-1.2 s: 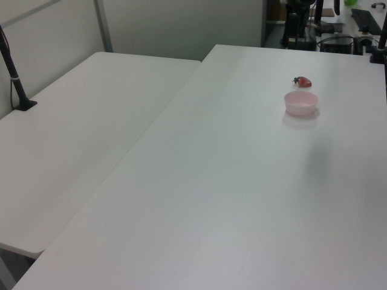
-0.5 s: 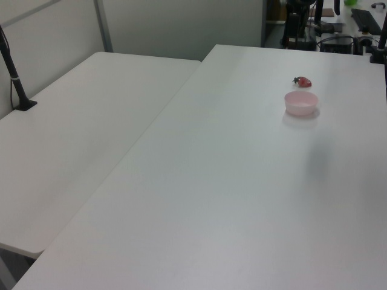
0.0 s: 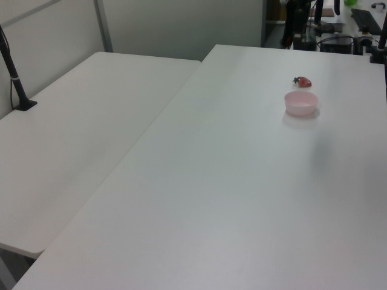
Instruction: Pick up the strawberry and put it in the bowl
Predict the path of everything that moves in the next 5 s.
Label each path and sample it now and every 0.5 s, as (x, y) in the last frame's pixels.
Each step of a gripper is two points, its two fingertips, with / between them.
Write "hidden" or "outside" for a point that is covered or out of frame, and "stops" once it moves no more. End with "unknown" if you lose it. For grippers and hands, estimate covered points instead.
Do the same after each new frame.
red strawberry: (303, 82) (303, 82) (303, 82) (303, 82) (304, 84) (308, 84) stops
gripper: (302, 33)/(298, 45) (321, 23)/(324, 34) (317, 58)/(315, 72) (308, 71)/(305, 85) (299, 82)/(297, 89) (298, 83)/(297, 86) (304, 72)/(300, 84) (313, 81)/(305, 93) (316, 86)/(310, 95) (314, 88)/(311, 92) (314, 85)/(311, 89)

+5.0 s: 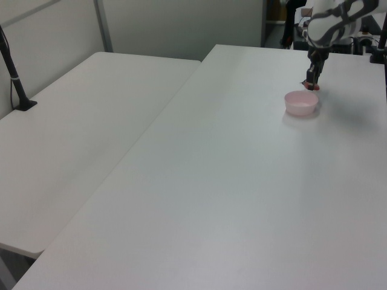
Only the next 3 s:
red strawberry: (311, 86) (301, 75) (301, 92) (301, 105) stops
gripper: (314, 86)/(311, 90) (304, 78)/(301, 81) (304, 94)/(302, 98) (304, 80)/(296, 89) (314, 31)/(304, 38) (313, 24)/(306, 33) (304, 23)/(293, 31)

